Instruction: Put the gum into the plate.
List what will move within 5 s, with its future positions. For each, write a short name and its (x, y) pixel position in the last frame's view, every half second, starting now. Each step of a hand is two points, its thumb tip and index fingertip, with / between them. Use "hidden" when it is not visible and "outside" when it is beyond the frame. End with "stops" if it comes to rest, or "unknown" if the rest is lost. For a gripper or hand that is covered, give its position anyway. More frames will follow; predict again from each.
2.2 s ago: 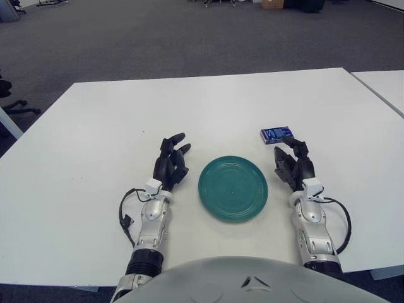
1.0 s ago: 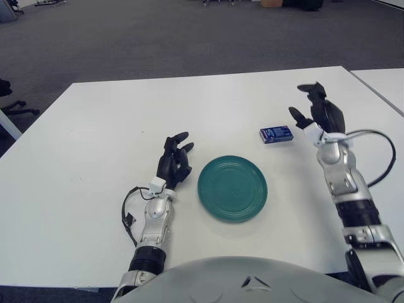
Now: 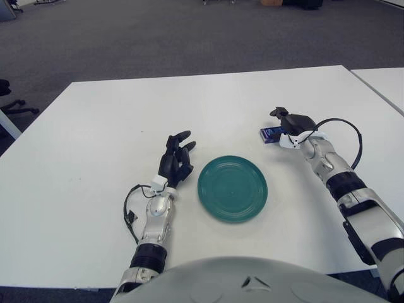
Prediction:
right robot hand: (271, 136)/(270, 114) (270, 135)/(269, 117) (270, 134)/(269, 116) (271, 135)/(268, 117) (273, 136)/(268, 119) (275, 139)/(267, 122) (274, 141)/(265, 125) (273, 141)/(264, 126) (274, 141)/(264, 126) (275, 144)/(266, 128) (276, 146)/(267, 131)

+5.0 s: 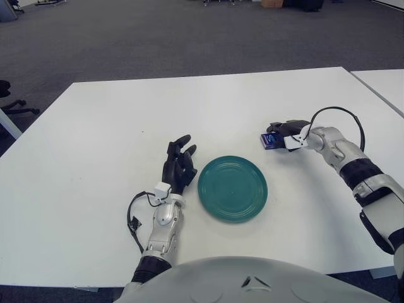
blue gum pack: (276, 140) (277, 142) (278, 143) (276, 142) (273, 140) (274, 134) (274, 134) (274, 135) (273, 134) (267, 125) (252, 124)
right robot hand: (276, 146)/(267, 131) (277, 150)/(267, 133) (277, 153)/(267, 135) (272, 152)/(264, 133) (266, 151)/(261, 131) (264, 144)/(264, 126) (264, 144)/(265, 126) (264, 144)/(266, 127) (264, 143)/(266, 126) (258, 133)/(259, 117) (244, 132)/(243, 115)

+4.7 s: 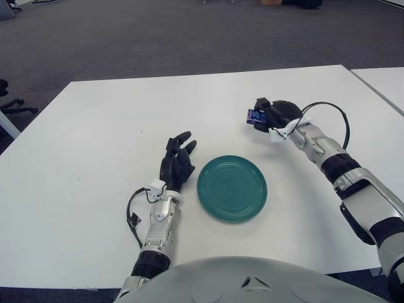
blue gum pack: (263, 119) (244, 127) (234, 148) (231, 165) (229, 176) stops
right robot hand: (254, 126)/(256, 110) (237, 136)/(235, 118) (229, 158)/(223, 139) (230, 178)/(219, 156) (231, 189)/(216, 166) (232, 185)/(215, 162) (232, 179)/(215, 155) (231, 171)/(218, 145) (230, 162)/(220, 135) (255, 132)/(250, 111) (281, 132)/(278, 119)

